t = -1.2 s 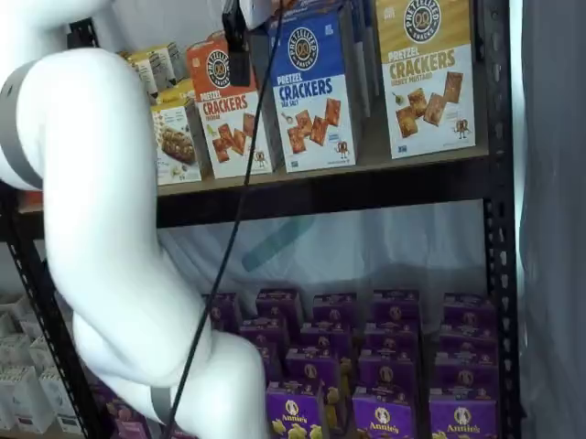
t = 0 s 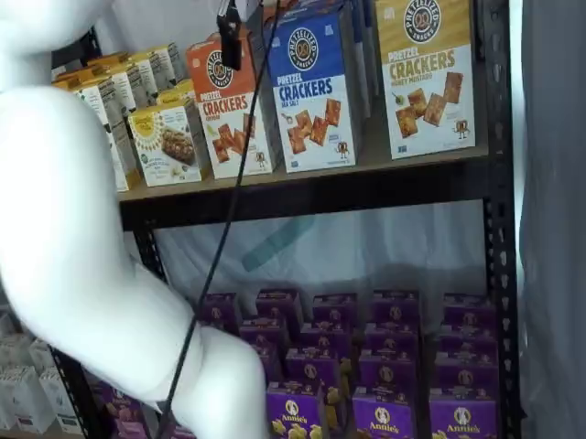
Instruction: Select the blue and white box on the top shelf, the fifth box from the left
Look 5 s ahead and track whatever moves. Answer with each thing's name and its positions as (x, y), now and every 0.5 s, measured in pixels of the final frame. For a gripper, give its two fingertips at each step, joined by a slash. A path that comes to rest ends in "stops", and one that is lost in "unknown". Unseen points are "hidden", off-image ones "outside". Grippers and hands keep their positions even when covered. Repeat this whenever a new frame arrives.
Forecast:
robot gripper: (232, 69)/(253, 46) (240, 52)/(260, 32) (254, 44)/(273, 25) (268, 43)/(285, 25) (279, 47)/(295, 29) (286, 55)/(301, 37) (290, 61)/(303, 46) (291, 64)/(302, 52) (291, 66)/(301, 55) (289, 66)/(298, 57) (282, 65)/(291, 56)

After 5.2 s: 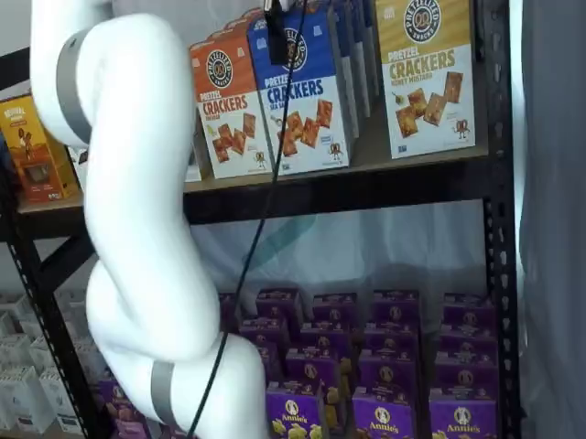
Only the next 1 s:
blue and white pretzel crackers box: (301, 91) (295, 110) (289, 129)
robot gripper: (279, 64)/(288, 56) (271, 82)/(281, 72) (262, 100)/(274, 89)

